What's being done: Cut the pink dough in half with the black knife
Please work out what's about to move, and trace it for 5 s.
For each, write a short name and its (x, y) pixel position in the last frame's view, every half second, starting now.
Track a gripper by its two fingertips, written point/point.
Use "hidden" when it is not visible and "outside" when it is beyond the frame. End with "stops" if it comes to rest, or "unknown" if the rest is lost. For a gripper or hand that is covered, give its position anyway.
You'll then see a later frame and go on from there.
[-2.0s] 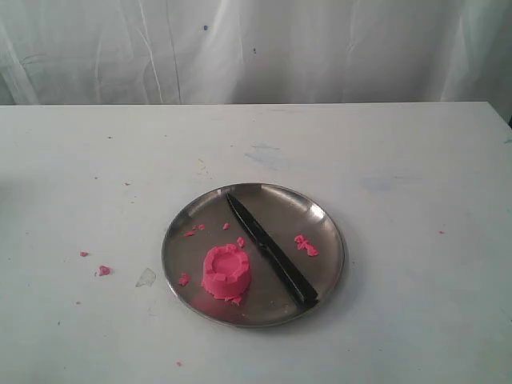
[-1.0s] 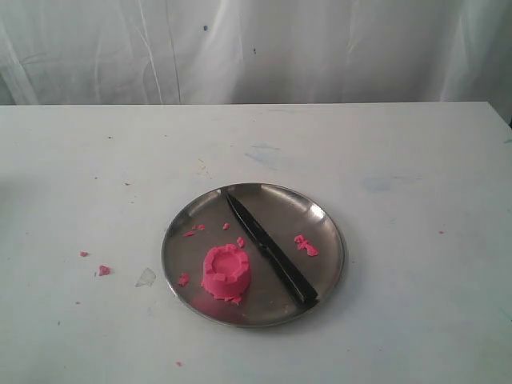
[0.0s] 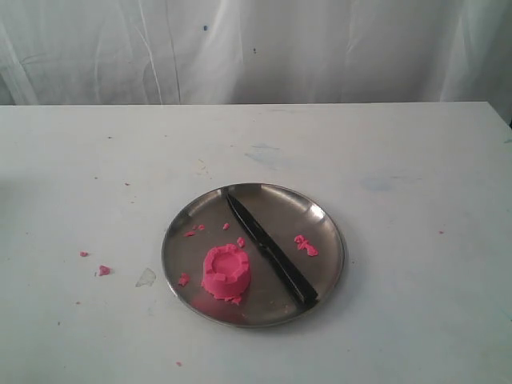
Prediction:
robot's right gripper: outside outside outside outside (480, 262)/(480, 262) (361, 255)/(361, 255) (304, 275)/(304, 275) (294, 241)/(320, 218) (302, 260)/(330, 241) (285, 281)/(314, 259) (286, 294)/(314, 272)

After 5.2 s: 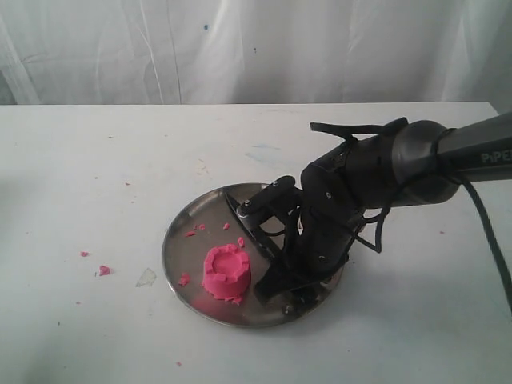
black knife: (272, 250) (310, 263) (327, 272) (316, 274) stops
robot's right gripper: (287, 297)/(312, 277) (328, 271)/(342, 257) (351, 311)/(366, 296) (340, 296)/(364, 274) (478, 189)/(502, 179) (343, 255)/(348, 253) (353, 285)/(381, 275) (381, 250)/(402, 254) (349, 272)/(371, 284) (348, 283)/(369, 294) (339, 295)/(358, 304)

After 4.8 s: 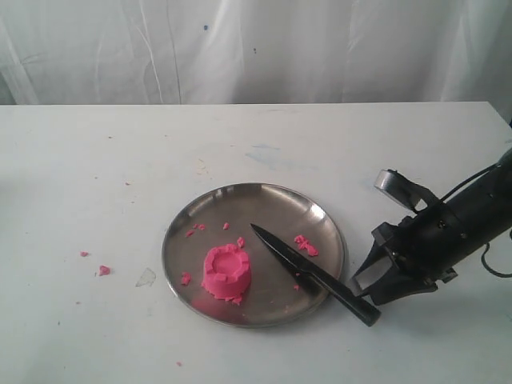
black knife: (316, 274) (316, 272) (316, 272) (315, 271) (314, 270) (315, 270) (278, 257) (277, 253) (290, 257) (290, 265) (290, 268)
pink dough: (226, 272) (226, 272) (226, 272) (226, 272) (226, 272) (226, 272) (225, 272) (223, 256) (236, 242) stops
robot's right gripper: (346, 292)/(365, 301) (336, 298)/(355, 306) (337, 306)/(352, 312) (339, 306)/(348, 310) (333, 309)/(345, 316) (334, 310)/(343, 315) (316, 271)/(325, 274) (315, 280)/(325, 278) (321, 296)/(331, 295) (317, 321)/(329, 321) (309, 325)/(329, 327)

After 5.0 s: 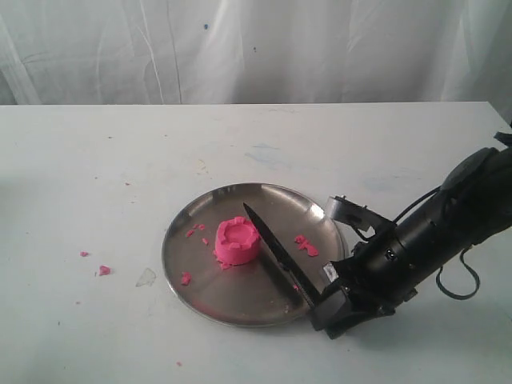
black knife: (290, 268) (292, 224) (300, 172) (313, 159) (323, 164) (329, 172) (324, 207) (319, 242) (297, 231) (282, 226) (285, 205)
robot's left gripper: outside outside outside outside outside outside outside (80, 208)/(83, 210) (176, 242)/(177, 245) (181, 225)/(182, 228) (164, 287)/(166, 289)
robot's right gripper: (309, 325)/(329, 327) (308, 314)/(321, 316) (328, 229)/(343, 224) (339, 256)/(355, 240) (399, 235)/(419, 221) (368, 241)/(388, 227) (330, 252)/(348, 237) (387, 309)/(399, 289) (362, 279)/(371, 259) (338, 272)/(346, 252) (336, 263)/(347, 245)

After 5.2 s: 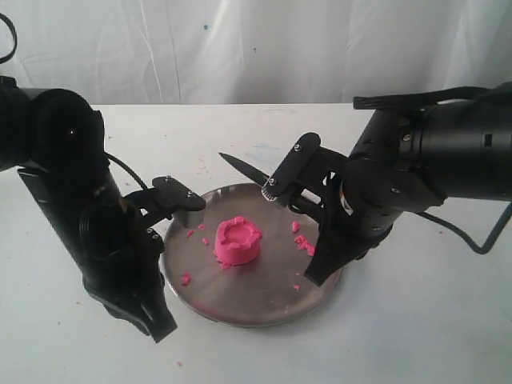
black knife: (288, 195) (288, 198) (284, 217) (269, 246) (268, 242) (269, 237) (268, 235) (268, 236) (268, 239) (267, 242) (264, 244)
robot's left gripper: (149, 325)/(151, 328) (175, 303)/(177, 305) (199, 254)/(201, 256) (215, 210)/(217, 213) (215, 224)/(217, 227) (219, 211)/(220, 214) (226, 196)/(228, 198) (225, 209)/(227, 211) (227, 203)/(229, 205) (228, 210)/(229, 212) (223, 219)/(225, 221)
robot's right gripper: (337, 248)/(349, 231) (335, 255)/(348, 239) (337, 268)/(348, 250) (324, 287)/(333, 267) (322, 282)/(331, 263) (321, 282)/(331, 262) (330, 275)/(339, 256) (323, 281)/(333, 262) (323, 281)/(332, 261) (322, 281)/(332, 262) (320, 285)/(328, 266)

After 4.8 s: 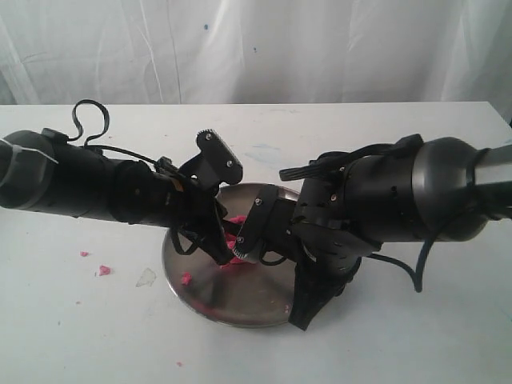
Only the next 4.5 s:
black knife: (266, 243) (262, 246) (259, 249) (259, 251) (259, 252) (258, 254) (257, 254) (256, 254) (261, 254) (266, 254)
pink dough: (239, 241) (239, 241) (239, 241) (240, 241) (240, 241) (240, 243) (240, 245) (239, 247) (243, 250) (247, 251)
robot's left gripper: (224, 215)/(226, 217) (221, 228)/(223, 230) (220, 236)/(221, 238) (219, 238)/(221, 240) (219, 240)/(221, 242) (216, 251)/(218, 253) (216, 252)/(218, 254) (216, 252)/(218, 254) (216, 252)/(218, 254) (212, 247)/(214, 249)
robot's right gripper: (320, 282)/(329, 263) (319, 285)/(327, 266) (316, 285)/(324, 265) (315, 288)/(324, 269) (316, 294)/(324, 275) (309, 300)/(322, 272) (306, 300)/(321, 271) (304, 288)/(323, 265) (302, 286)/(317, 269) (304, 285)/(316, 271)

